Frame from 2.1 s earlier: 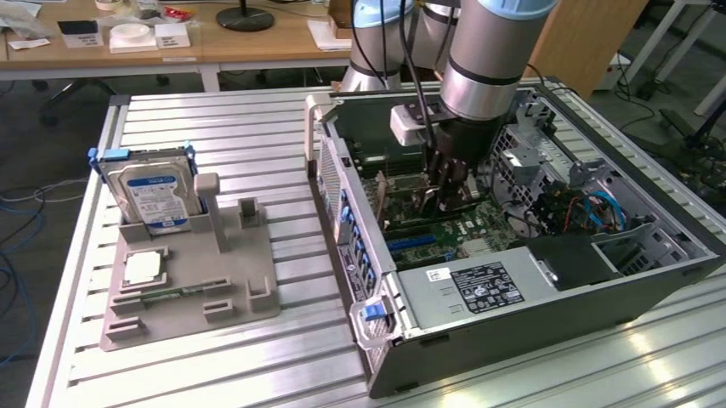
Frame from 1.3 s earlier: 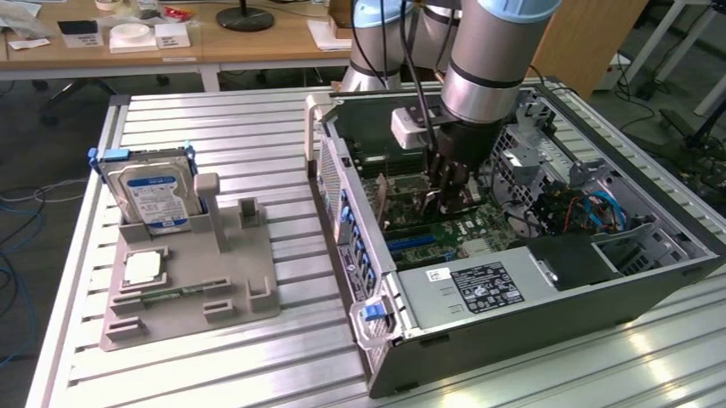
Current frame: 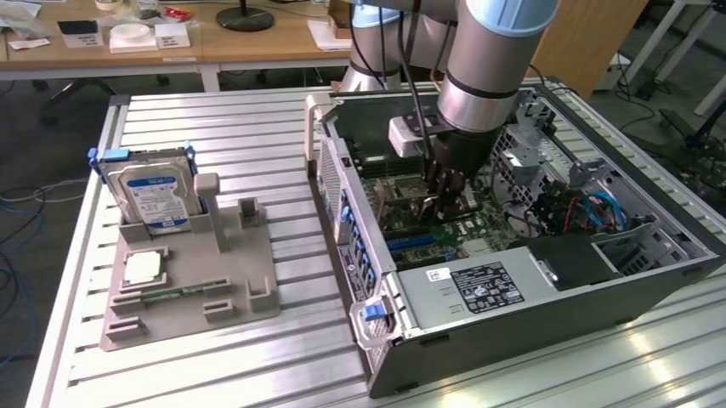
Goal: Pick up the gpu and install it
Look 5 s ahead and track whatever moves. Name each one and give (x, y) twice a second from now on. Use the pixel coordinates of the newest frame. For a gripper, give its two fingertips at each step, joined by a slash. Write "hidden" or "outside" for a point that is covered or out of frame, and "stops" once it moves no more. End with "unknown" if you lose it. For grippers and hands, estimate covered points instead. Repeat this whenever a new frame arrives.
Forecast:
graphics card: (428, 211) (427, 214) (426, 217) (425, 219) (424, 220) (422, 221) stops
gripper: (430, 216)/(435, 226) (427, 220)/(432, 230) (425, 223)/(430, 233) (423, 225)/(428, 235) (421, 228)/(426, 237) (420, 228)/(425, 238) (418, 229)/(423, 239) stops

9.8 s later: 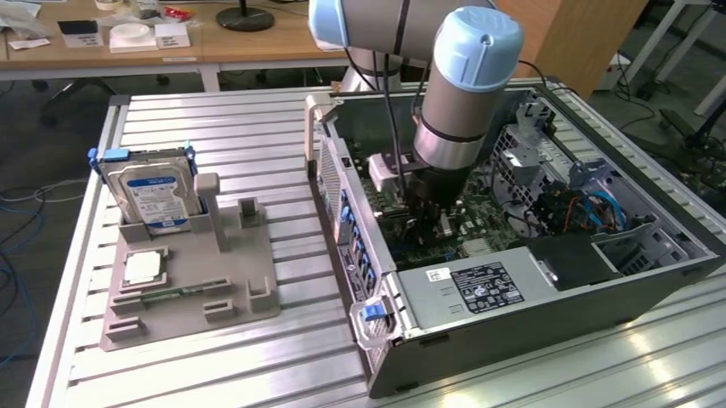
gripper: (411, 236)/(418, 249) (413, 232)/(419, 246) (416, 224)/(422, 238) (419, 215)/(426, 229) (422, 208)/(429, 222) (423, 210)/(428, 220) (425, 215)/(425, 215) stops

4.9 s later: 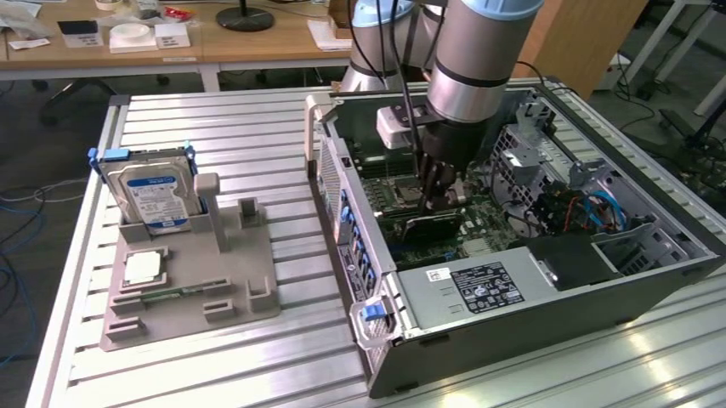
gripper: (424, 215)/(424, 215) (417, 216)/(418, 216) (416, 215)/(416, 216) (409, 217)/(410, 217) (404, 217)/(404, 218) (399, 218)/(399, 219) (395, 220)/(396, 220) (393, 221)/(393, 221) stops

